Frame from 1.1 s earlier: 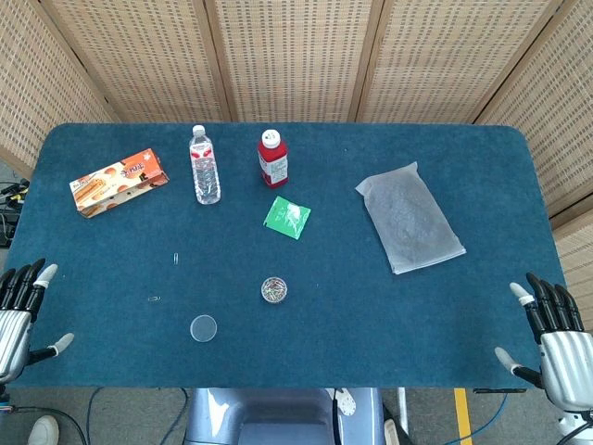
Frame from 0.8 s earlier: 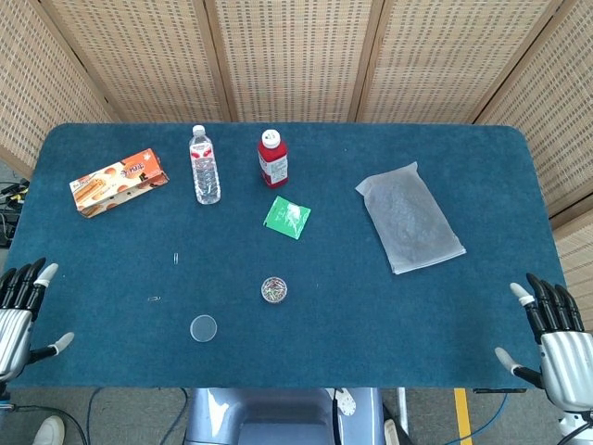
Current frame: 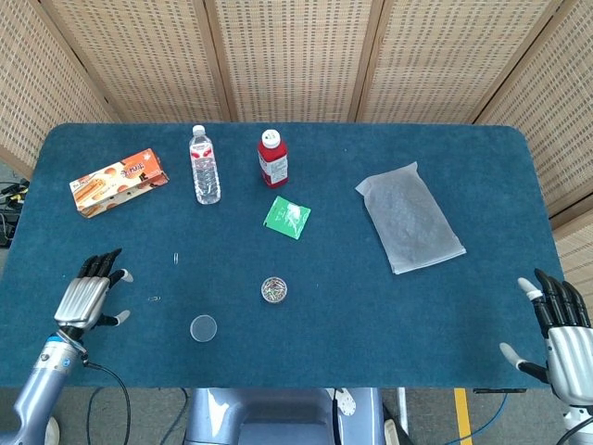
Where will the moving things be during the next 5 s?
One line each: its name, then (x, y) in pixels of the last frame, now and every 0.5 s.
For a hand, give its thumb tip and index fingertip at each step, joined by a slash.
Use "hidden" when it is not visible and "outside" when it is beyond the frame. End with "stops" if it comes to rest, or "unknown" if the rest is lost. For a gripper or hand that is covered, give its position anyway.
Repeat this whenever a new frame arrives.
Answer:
small metal paperclip: (154, 299) (154, 299) (154, 299) (154, 299) (154, 298) (153, 297) (154, 299) (156, 296) (215, 272) (259, 286) (269, 289)
left robot hand: (129, 312)/(132, 280) (136, 306)/(138, 286) (145, 305)/(146, 290) (148, 303)/(149, 292) (150, 302)/(152, 294) (150, 301)/(152, 295) (152, 301)/(152, 297) (154, 298)/(154, 294) (211, 273)/(211, 270) (256, 287)/(257, 284) (260, 293)/(268, 268)
right robot hand: (501, 345)/(519, 279) (500, 345)/(517, 279) (500, 344)/(516, 279) (500, 344)/(516, 278) (500, 344)/(517, 278) (500, 345)/(515, 279) (498, 346)/(514, 279) (498, 346)/(514, 280) (501, 342)/(517, 276) (509, 337)/(529, 272) (509, 336)/(529, 271)

